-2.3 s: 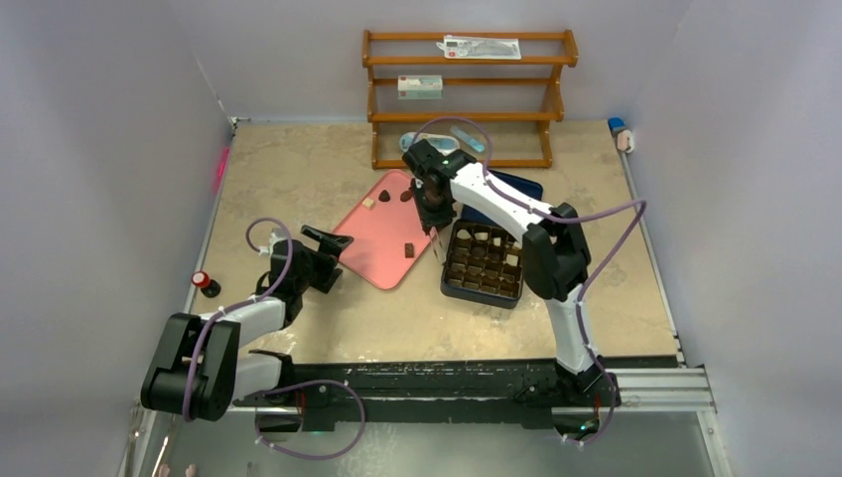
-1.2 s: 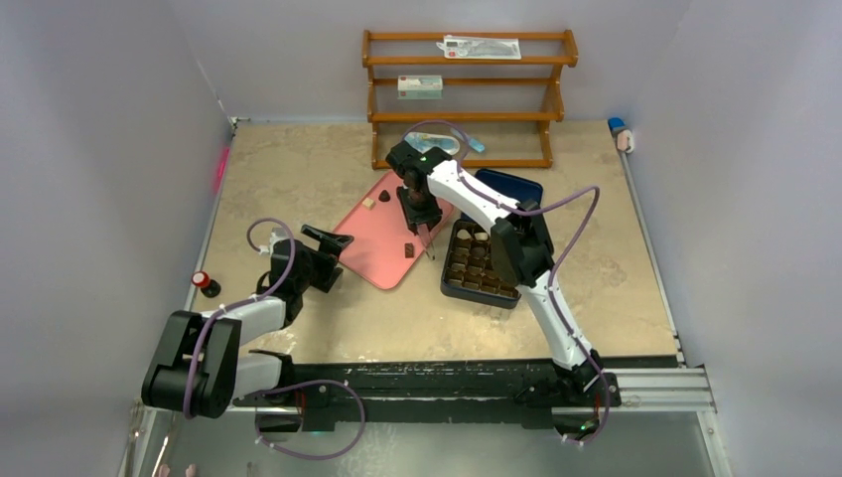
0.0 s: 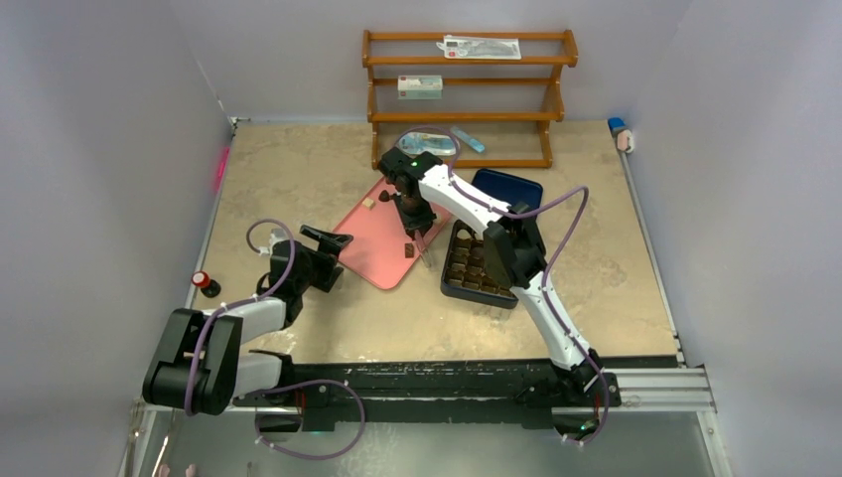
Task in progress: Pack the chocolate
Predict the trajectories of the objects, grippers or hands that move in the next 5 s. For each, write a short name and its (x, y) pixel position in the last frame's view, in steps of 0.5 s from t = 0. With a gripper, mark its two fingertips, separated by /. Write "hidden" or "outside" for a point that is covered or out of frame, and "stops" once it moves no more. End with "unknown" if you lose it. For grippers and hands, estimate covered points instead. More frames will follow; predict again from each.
brown oval chocolate: (396, 196) hidden hidden hidden hidden hidden hidden hidden hidden hidden (391, 178)
robot's right gripper: (415, 237)/(420, 235) (407, 243)/(415, 239) (399, 235)/(408, 231) (402, 243)/(412, 239) (402, 233)/(412, 229) (400, 230)/(411, 226) (399, 230)/(414, 224) (402, 230)/(415, 224) (410, 226)/(415, 224) (415, 226)/(420, 223) (421, 212)/(427, 210)

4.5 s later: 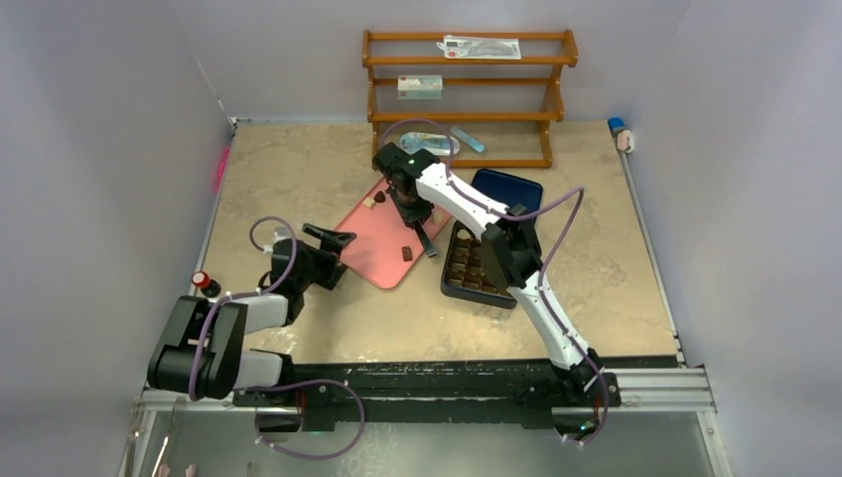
black-handled metal tongs: (414, 219) (425, 210) (505, 208) (549, 227) (556, 235) stops
robot's right gripper: (415, 225)/(420, 222) (423, 212)/(428, 209) (505, 210)/(512, 210) (550, 231)/(556, 232) (556, 245)/(562, 247) (553, 236)/(568, 240) (543, 220)/(557, 224) (532, 218)/(545, 222) (537, 217)/(537, 217) (540, 215)/(540, 215) (545, 203)/(545, 203)

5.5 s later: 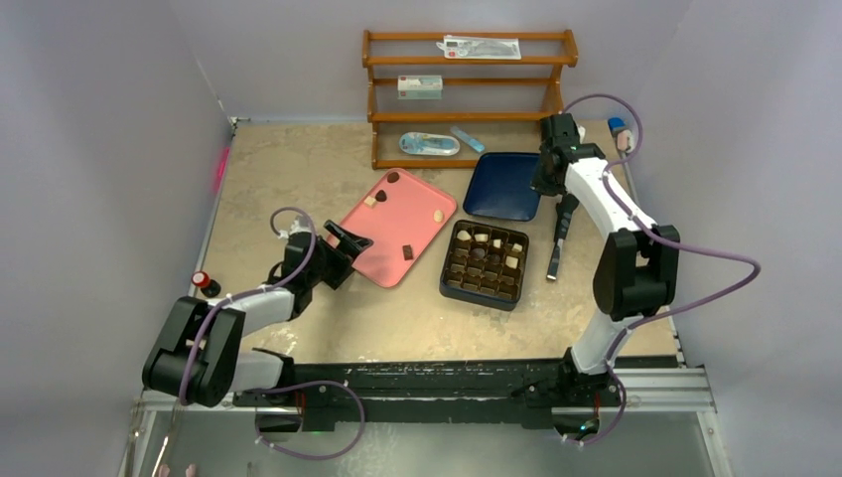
blue tin lid: (504, 186) (496, 175) (488, 198) (469, 211) (437, 227) (428, 233) (424, 230) (423, 228) (421, 234) (424, 225) (433, 203)
robot's left gripper: (353, 266)/(371, 241) (358, 260)/(378, 237) (369, 244)/(389, 222) (374, 239)/(393, 219) (388, 232)/(407, 216) (394, 228)/(412, 214) (400, 232)/(410, 224) (408, 224)/(409, 223) (406, 231)/(407, 230) (407, 223)/(407, 221) (425, 205)/(425, 202)
robot's right gripper: (542, 191)/(542, 191) (535, 181)/(535, 181) (527, 200)/(527, 200) (511, 211)/(511, 211) (479, 223)/(479, 223) (469, 228)/(469, 228) (466, 226)/(466, 226) (466, 227)/(466, 227) (459, 215)/(468, 214) (484, 215)/(496, 211) (459, 217)/(472, 205)

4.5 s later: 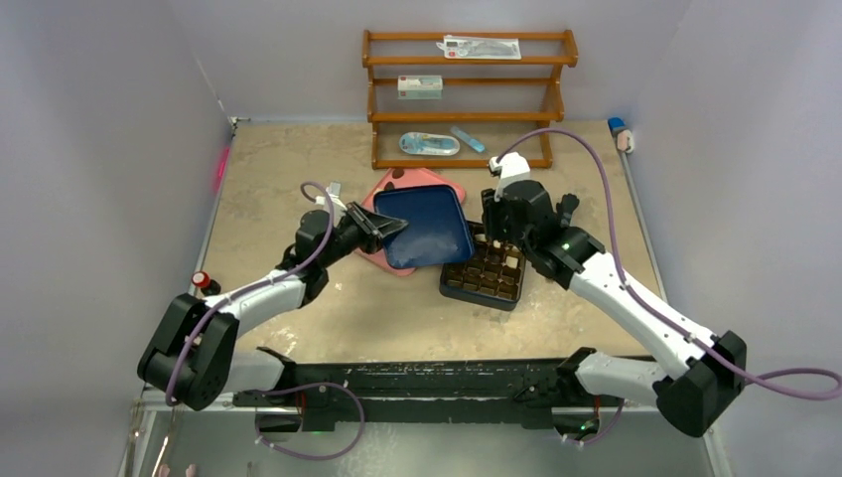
blue tin lid: (424, 227) (432, 203) (438, 196) (437, 196) (436, 194) (432, 197) (432, 201) (443, 199) (454, 211) (468, 238) (464, 237)
robot's left gripper: (406, 224)/(407, 222) (424, 205)/(424, 202) (419, 194)/(419, 192) (418, 195)/(418, 192) (417, 193)/(417, 190) (415, 194)/(414, 192) (410, 199)/(410, 193) (406, 192)/(403, 168) (397, 192)/(396, 173) (400, 202)/(400, 187) (414, 218)/(414, 206)
robot's right gripper: (483, 215)/(495, 212) (460, 217)/(474, 205) (444, 222)/(455, 207) (437, 226)/(445, 209) (430, 228)/(439, 211) (424, 221)/(430, 206) (425, 216)/(425, 215) (445, 206)/(446, 205) (465, 216)/(466, 215) (475, 242)/(476, 242) (478, 236)/(478, 237)

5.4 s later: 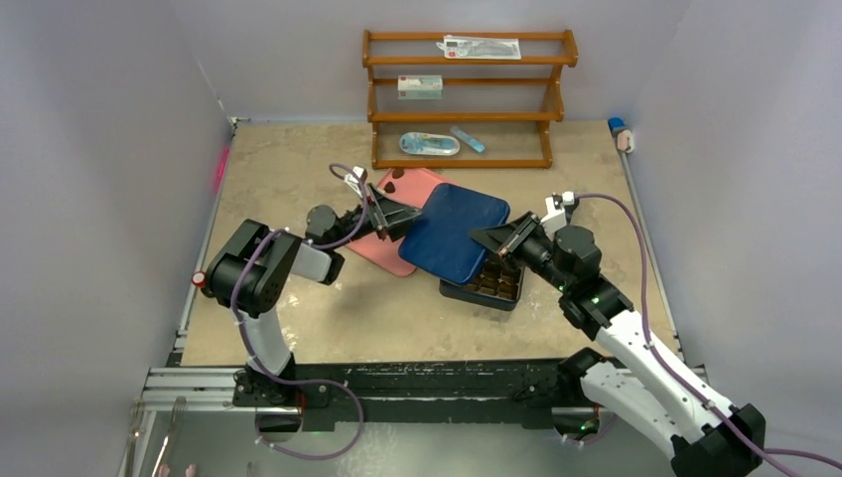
blue tin lid: (454, 233) (453, 233) (458, 225) (466, 233) (470, 238) (474, 243) (479, 246) (485, 249) (488, 252) stops
robot's left gripper: (423, 221)/(422, 211) (432, 223)/(431, 216) (441, 215)/(441, 214) (447, 220)/(447, 219) (461, 228)/(461, 227) (461, 231)/(461, 230) (465, 235)/(465, 234) (472, 237)/(472, 236) (474, 240)/(475, 238) stops
robot's right gripper: (471, 232)/(471, 232) (471, 232)/(472, 232) (480, 231)/(480, 232) (486, 236)/(493, 245) (501, 241)/(512, 250) (512, 244)/(524, 254) (516, 245)/(529, 254) (519, 248)/(533, 257) stops

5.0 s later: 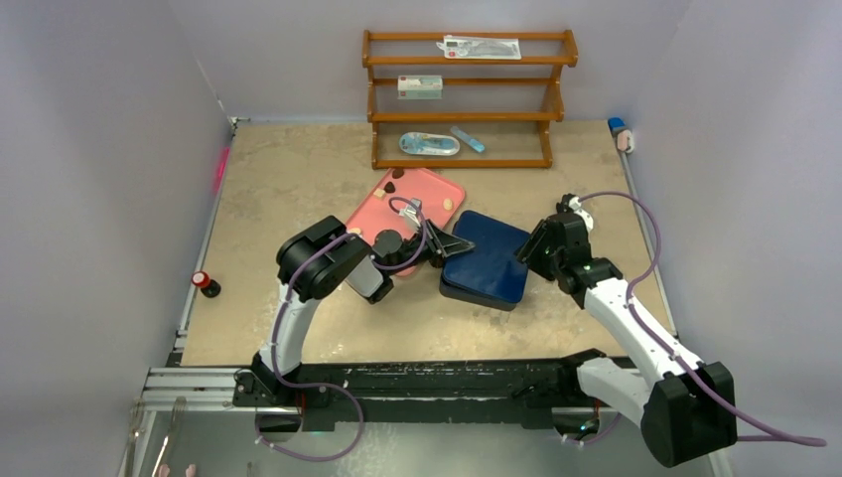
robot's left gripper: (475, 246)/(475, 244) (473, 247)/(474, 246) (473, 247)/(474, 245) (472, 246)/(473, 242) (469, 244)/(470, 239) (462, 243)/(463, 238) (453, 244)/(454, 238) (447, 243)/(448, 237) (440, 242)/(442, 237) (437, 236)/(440, 231) (434, 237)/(443, 232)

